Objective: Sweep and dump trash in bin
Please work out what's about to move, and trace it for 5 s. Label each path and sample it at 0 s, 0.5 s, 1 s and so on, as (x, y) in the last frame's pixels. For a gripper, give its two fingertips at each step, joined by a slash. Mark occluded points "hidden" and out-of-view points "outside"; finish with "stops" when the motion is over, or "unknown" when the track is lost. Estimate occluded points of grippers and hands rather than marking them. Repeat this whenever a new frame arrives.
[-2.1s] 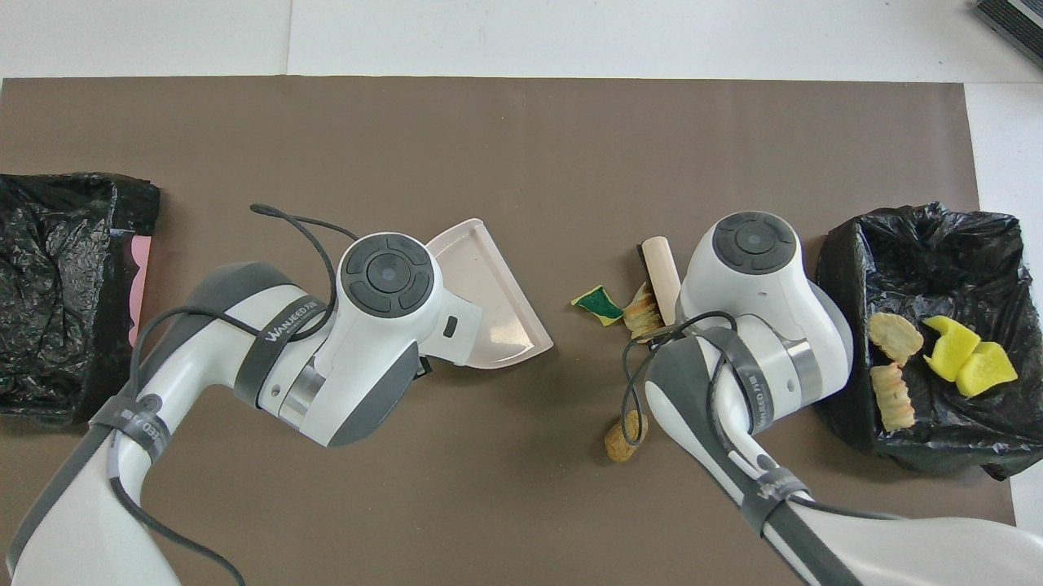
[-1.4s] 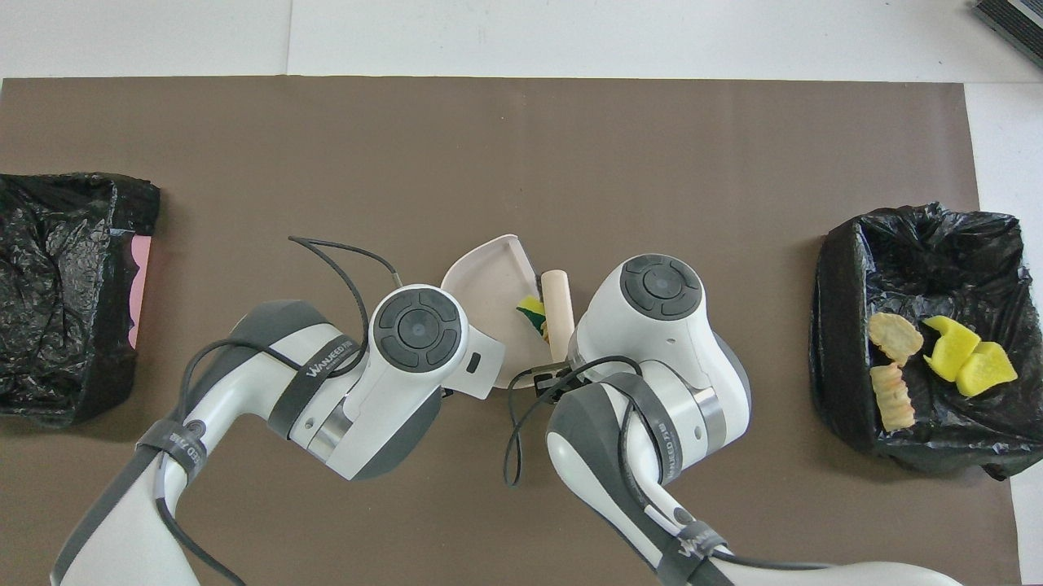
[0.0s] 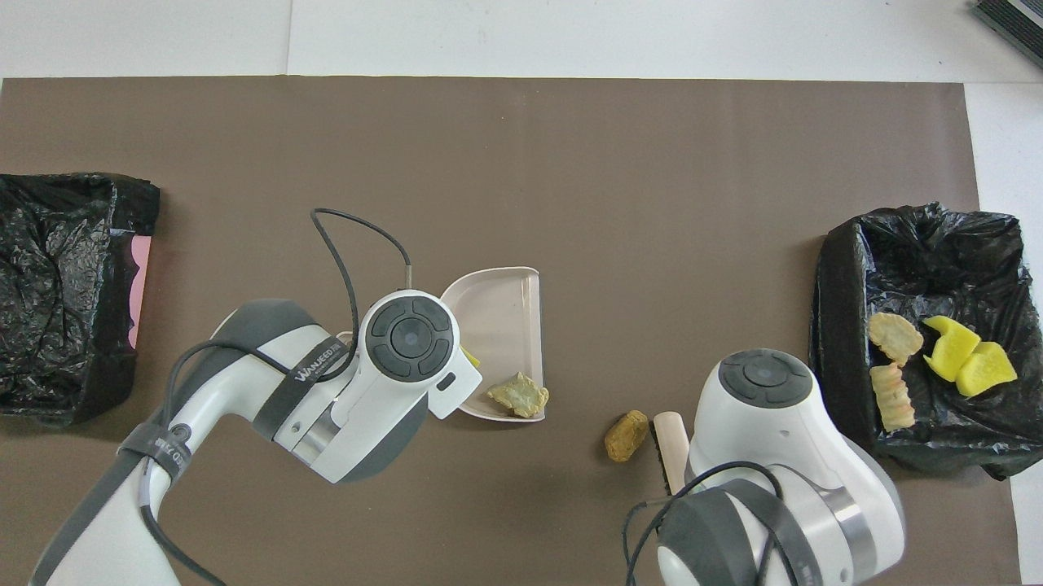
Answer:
beige dustpan: (455, 345) (448, 360) (446, 363) (444, 365) (442, 365) (437, 361) (419, 345) (330, 285) (117, 256) (4, 249) (2, 231)
beige hand brush: (686, 498) (710, 490) (664, 495) (582, 482) (513, 460) (531, 442) (582, 423) (539, 458) (500, 490) stops
yellow-green sponge piece: (461, 355) (454, 369) (452, 372) (451, 373) (446, 358) (440, 343) (421, 331) (311, 282) (99, 276) (0, 288) hidden
pale crinkled food scrap: (518, 396) (512, 412) (511, 414) (501, 413) (478, 400) (460, 389) (438, 381) (338, 331) (169, 313) hidden hidden
brown nugget: (626, 435) (626, 435) (625, 435) (578, 413) (500, 368) (471, 343) (460, 329) (353, 270) (168, 246) hidden hidden
robot's left gripper: (405, 350)/(406, 329) (397, 367)/(399, 346) (396, 368)/(397, 347) (395, 371)/(395, 350) (394, 371)/(394, 350) (392, 371)/(392, 350) (379, 359)/(378, 338) (261, 316)/(255, 293) (4, 338)/outside outside outside
robot's right gripper: (712, 553)/(694, 556) (730, 535)/(712, 534) (682, 546)/(664, 542) (602, 525)/(586, 518) (489, 465)/(473, 460) (546, 471)/(529, 471) (609, 465)/(590, 467) (570, 501)/(552, 504) (509, 531)/(492, 532) (524, 516)/(478, 517) (556, 468)/(487, 467)

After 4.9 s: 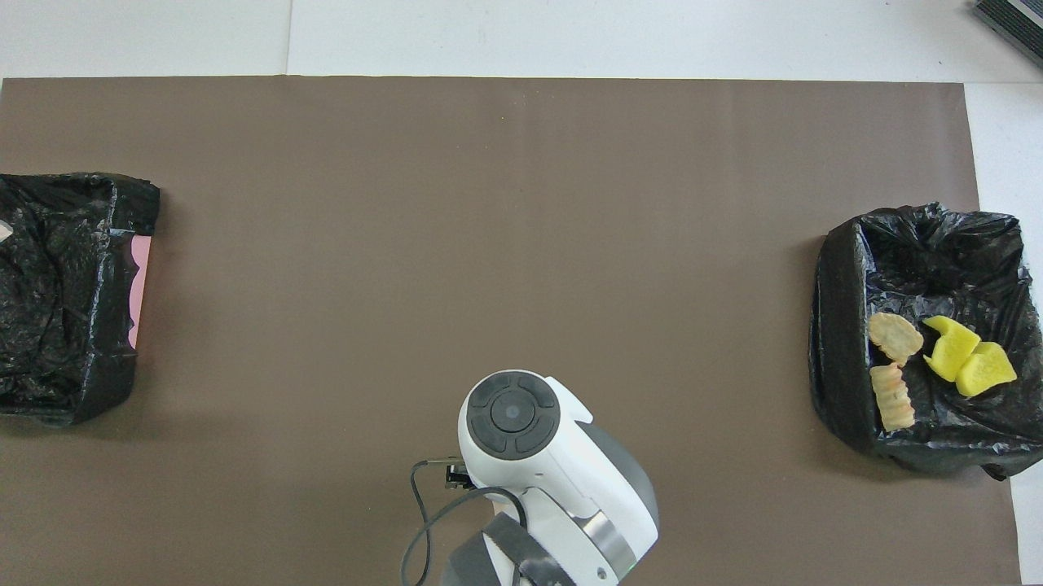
beige dustpan: (2, 231) hidden hidden hidden hidden hidden hidden (7, 313) (61, 263) (226, 235) (384, 228)
robot's left gripper: outside outside outside outside outside outside outside outside outside (181, 302)/(157, 290) (364, 290)/(340, 284)
robot's right gripper: (546, 480)/(479, 479) (592, 424)/(518, 424) (665, 388)/(587, 379) (798, 340)/(718, 336) (908, 308)/(823, 308) (970, 306)/(884, 297) (999, 291)/(909, 281) stops

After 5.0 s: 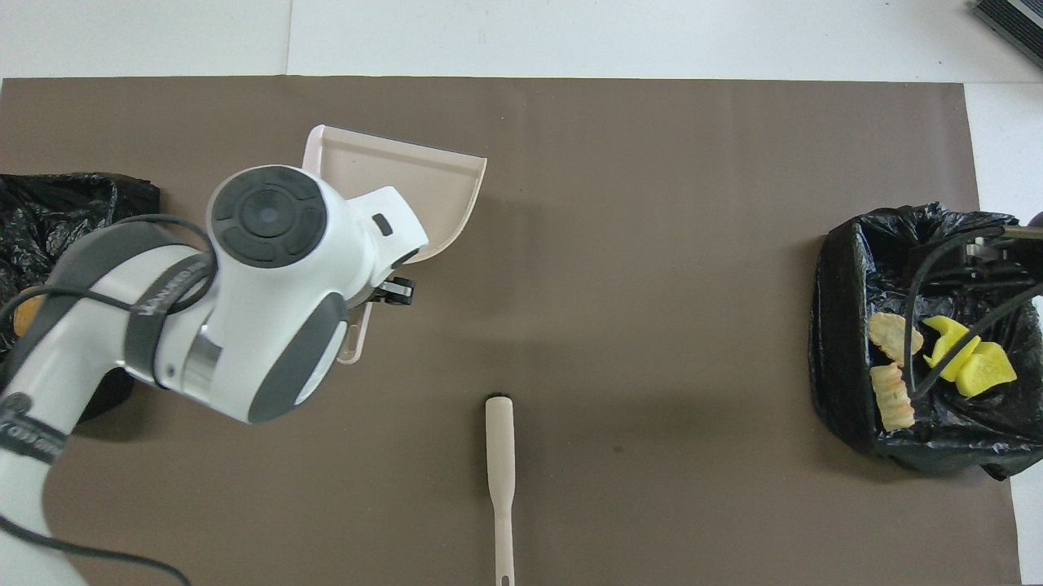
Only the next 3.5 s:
beige dustpan: (391, 228) (476, 233) (496, 236) stops
robot's left gripper: (374, 290)/(350, 284) (479, 287)/(458, 284) (500, 281)/(480, 279) (505, 284)/(485, 282) (502, 267)/(439, 265) (310, 242)/(231, 231) (105, 263)/(7, 241) (75, 280)/outside

